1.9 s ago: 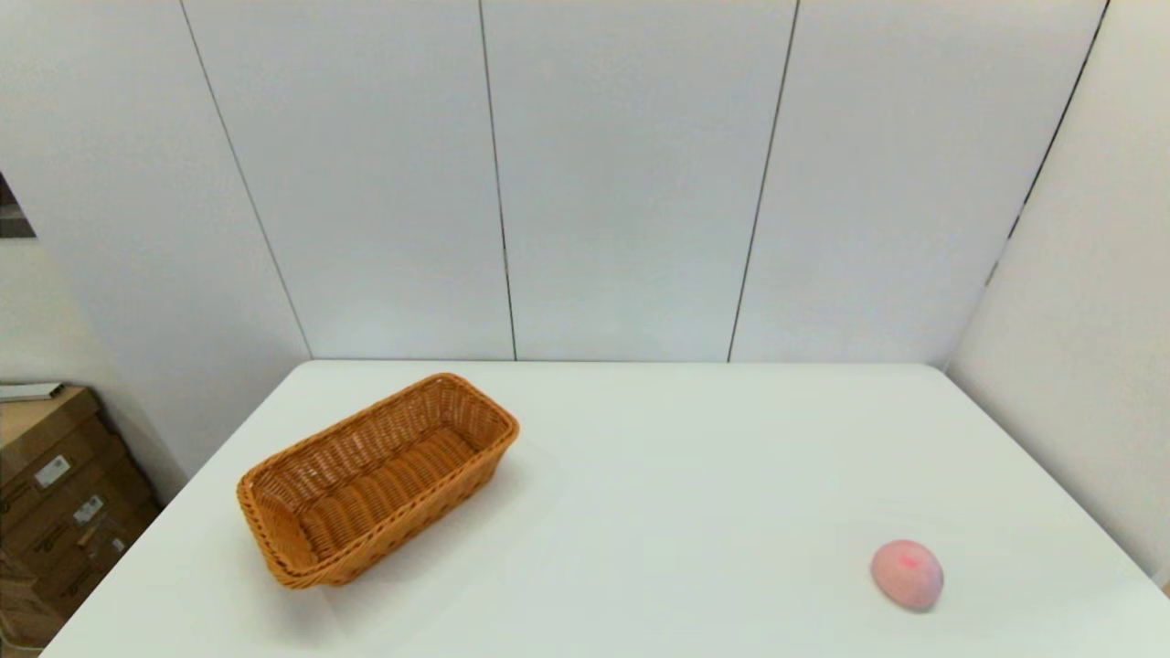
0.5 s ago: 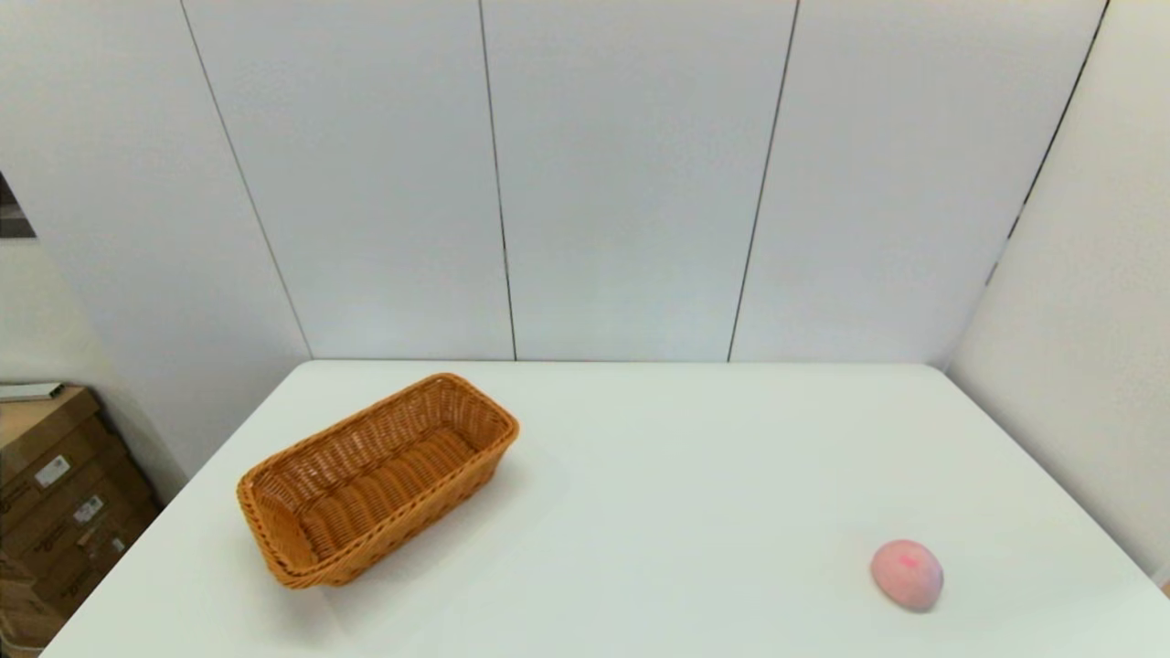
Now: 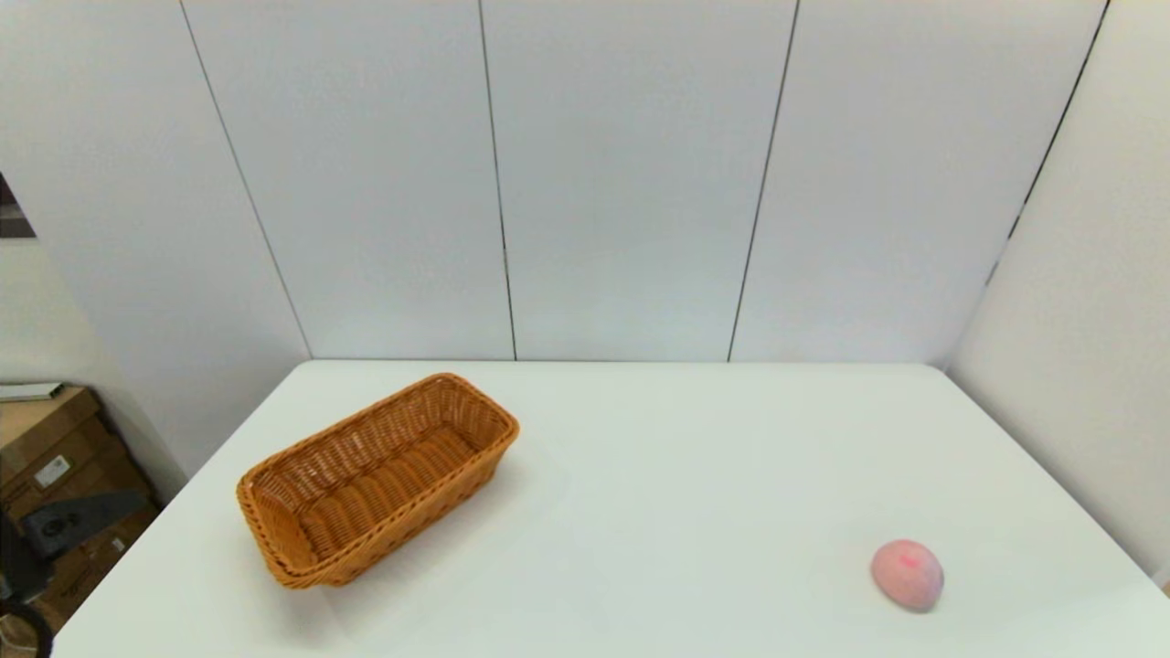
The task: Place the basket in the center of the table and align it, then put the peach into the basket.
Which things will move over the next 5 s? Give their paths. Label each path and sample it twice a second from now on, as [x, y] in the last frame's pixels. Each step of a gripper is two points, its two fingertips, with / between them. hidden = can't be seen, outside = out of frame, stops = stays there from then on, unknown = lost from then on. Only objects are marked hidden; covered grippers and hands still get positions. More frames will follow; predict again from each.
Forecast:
brown wicker basket: [378, 479] [378, 479] [378, 479] [378, 479] [378, 479] [387, 487] [414, 474] [518, 418] [586, 463] [622, 505] [629, 512]
robot's left gripper: [18, 589]/[138, 507] [137, 638]/[242, 536] [208, 605]/[296, 514] [250, 583]/[325, 505] [258, 572]/[308, 520] [276, 544]/[292, 528] [301, 498]/[315, 484] [410, 437]/[419, 430] [487, 485]/[496, 479] [497, 514]/[507, 510] [506, 514]/[516, 509]

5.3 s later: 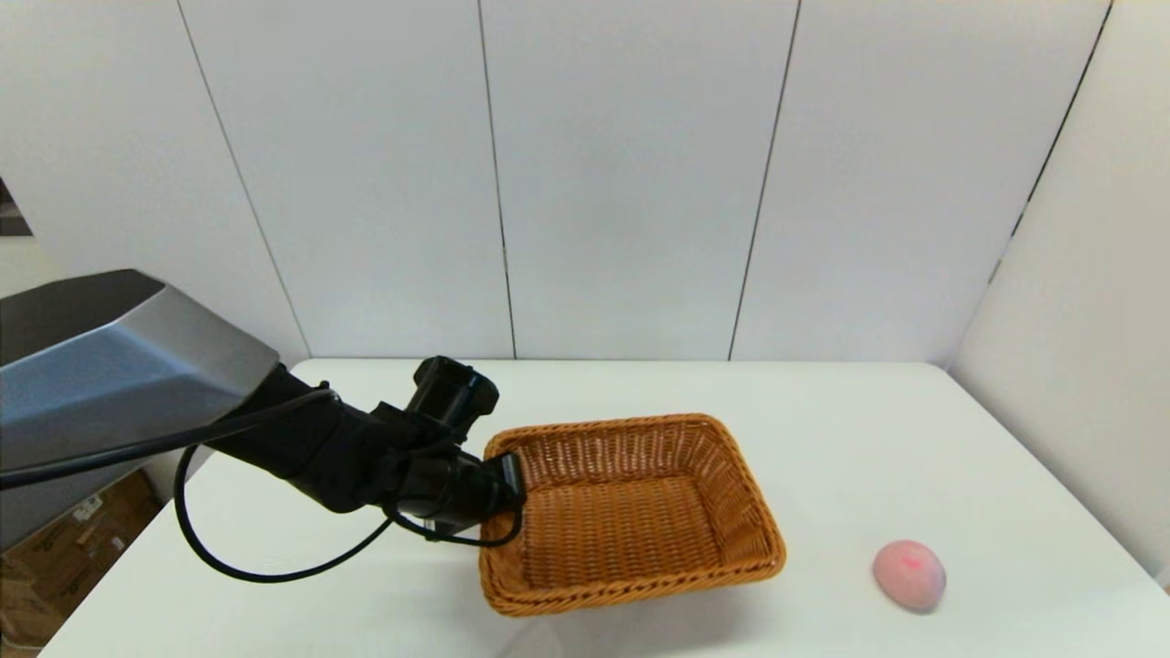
brown wicker basket: [629, 515] [633, 525] [634, 528] [638, 528] [642, 531] stops
robot's left gripper: [508, 514]/[517, 510] [511, 520]/[520, 516] [514, 520]/[523, 516] [515, 521]/[525, 517] [521, 525]/[531, 522] [510, 532]/[544, 520] [486, 498]/[542, 476] [399, 423]/[477, 405] [253, 383]/[350, 355] outside/[119, 428] outside

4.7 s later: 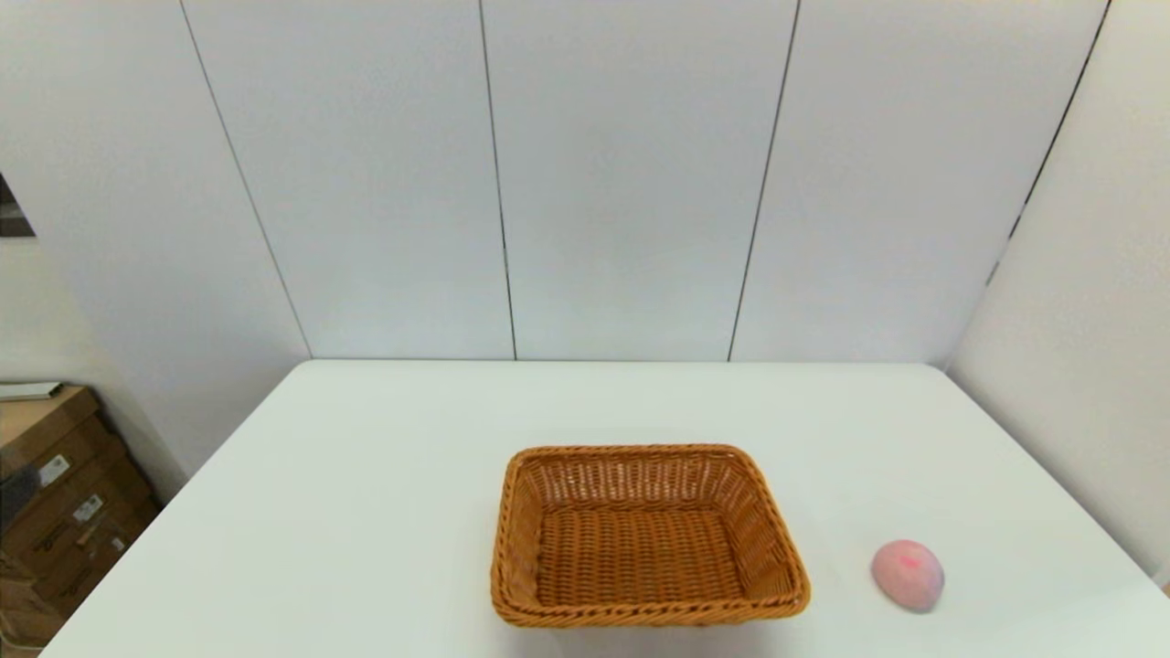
pink peach: [909, 574] [909, 574] [909, 574] [909, 574] [909, 574] [909, 574] [909, 574] [909, 574] [908, 571] [906, 558] [853, 461]
robot's left gripper: outside/[24, 485] outside outside outside stops
robot's right gripper: outside outside outside outside outside [992, 563]/[1106, 558] [900, 597]/[993, 590] [882, 593]/[971, 586] [893, 590]/[946, 586] [914, 572]/[916, 571] [877, 464]/[880, 464]

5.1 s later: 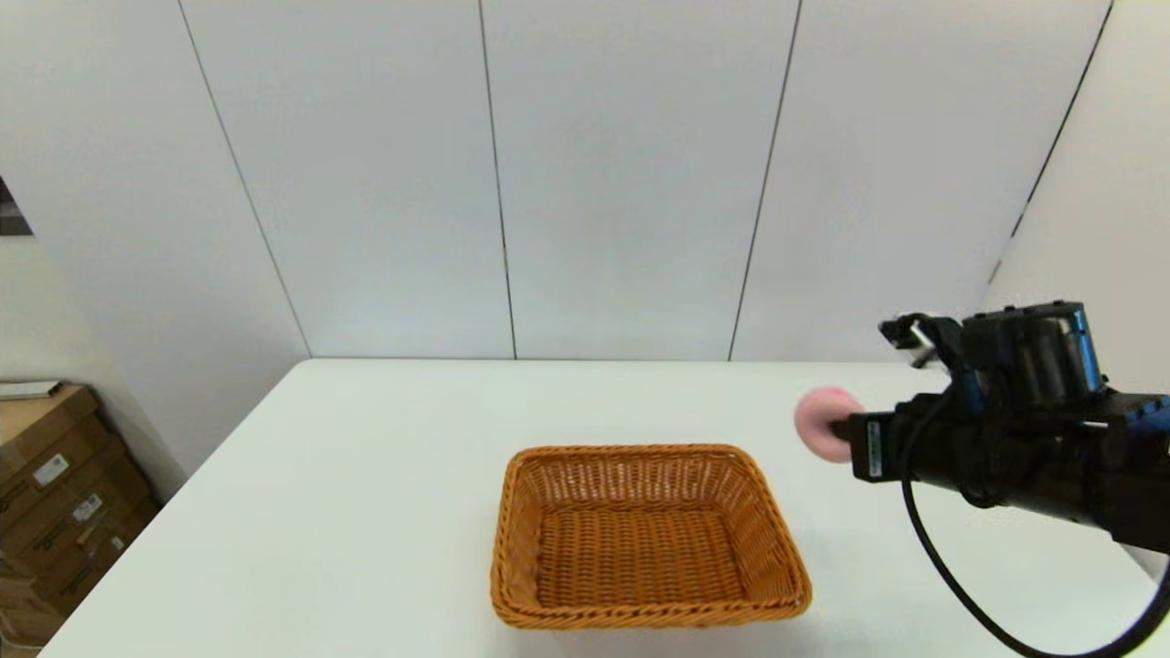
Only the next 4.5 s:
pink peach: [832, 424] [713, 460] [673, 516] [654, 564] [647, 560] stops
robot's right gripper: [839, 431]/[842, 430] [717, 462]/[720, 461] [677, 497]/[691, 490] [657, 501]/[710, 475] [747, 407]/[822, 393] [939, 417]/[1053, 386] [1139, 532]/outside outside outside outside

